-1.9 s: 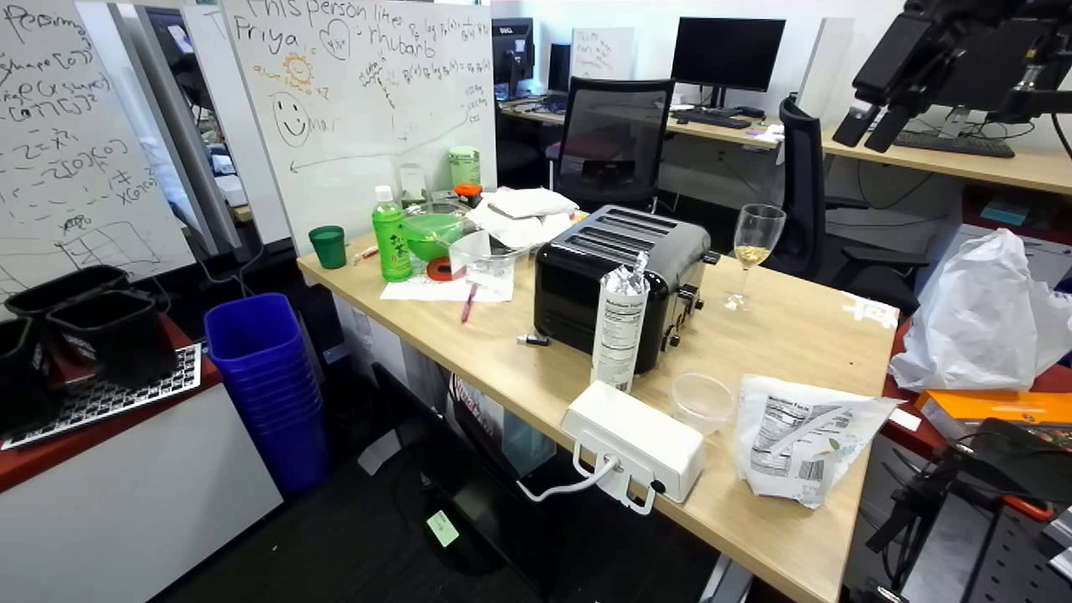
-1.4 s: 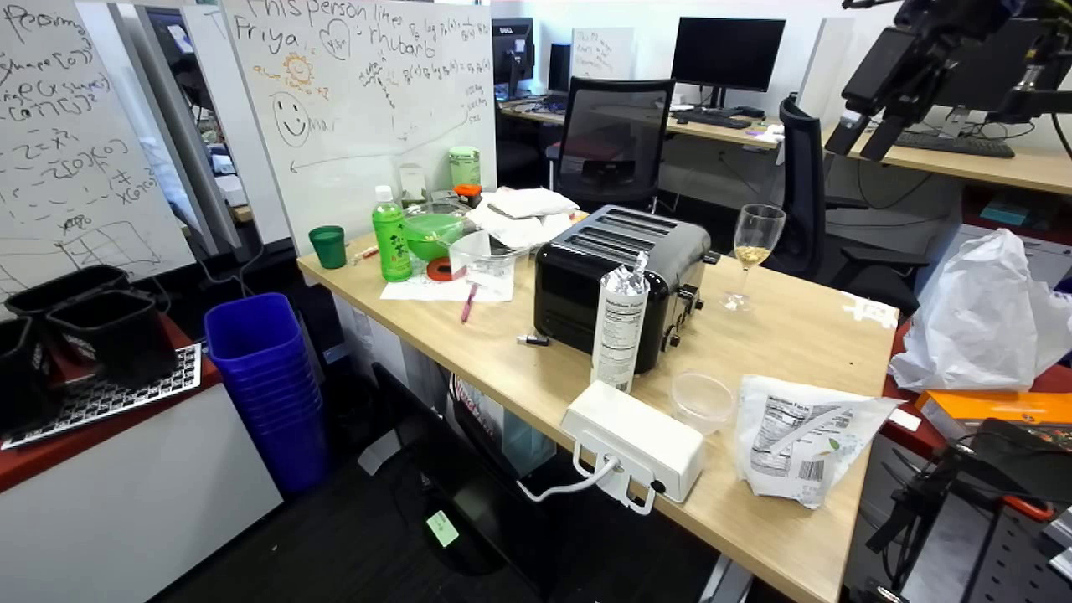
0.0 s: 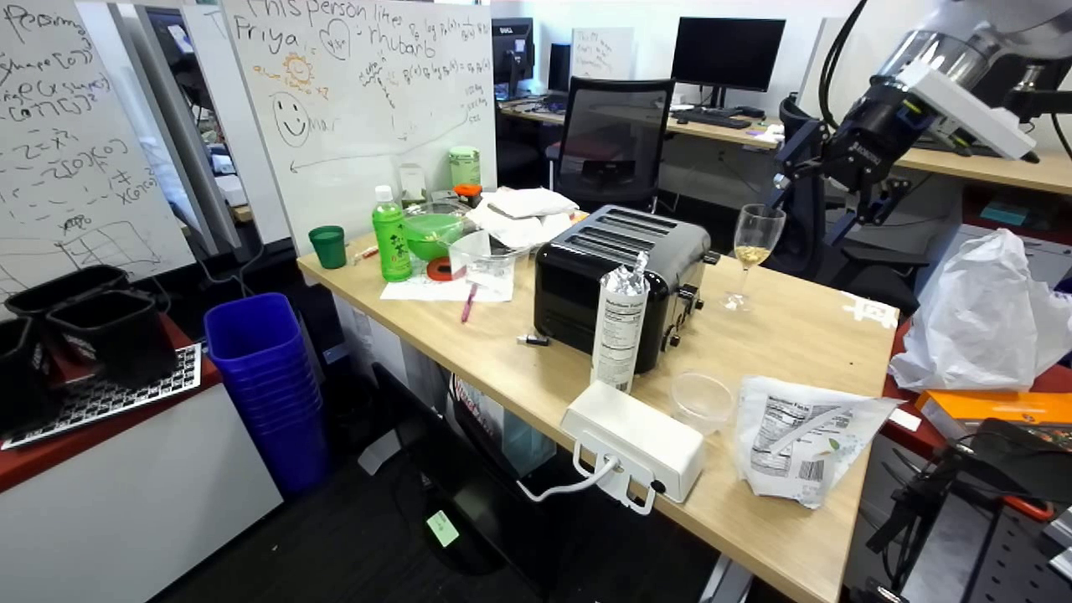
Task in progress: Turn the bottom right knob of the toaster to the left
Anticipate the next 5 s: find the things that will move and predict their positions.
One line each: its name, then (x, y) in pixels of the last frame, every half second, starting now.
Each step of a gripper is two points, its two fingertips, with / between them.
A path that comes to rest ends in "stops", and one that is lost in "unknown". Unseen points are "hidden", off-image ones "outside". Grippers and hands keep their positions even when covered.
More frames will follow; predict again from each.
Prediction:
gripper: (826, 242)/(773, 211) (804, 289)/(757, 246) (800, 293)/(755, 249) (802, 307)/(755, 263) (787, 322)/(748, 282) (768, 321)/(742, 288) (745, 317)/(733, 291) (717, 312)/(717, 290) (713, 324)/(722, 304) (707, 324)/(718, 303) (705, 314)/(716, 295)

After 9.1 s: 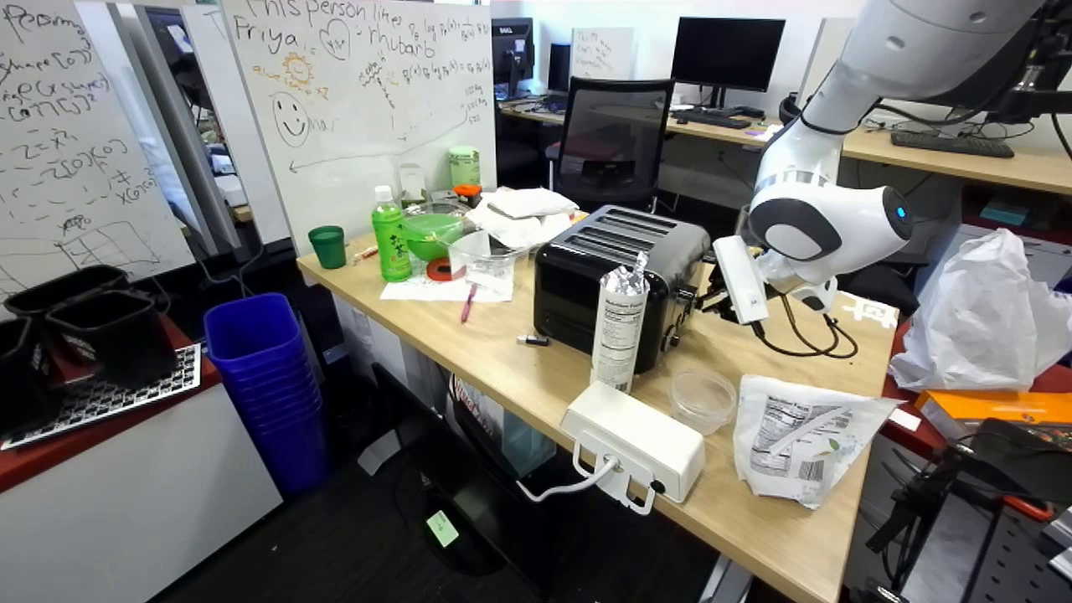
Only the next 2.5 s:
gripper: (708, 313)/(705, 303) (714, 323)/(705, 298) (731, 311)/(717, 266) (747, 321)/(726, 272) (754, 298)/(731, 246) (757, 302)/(732, 249)

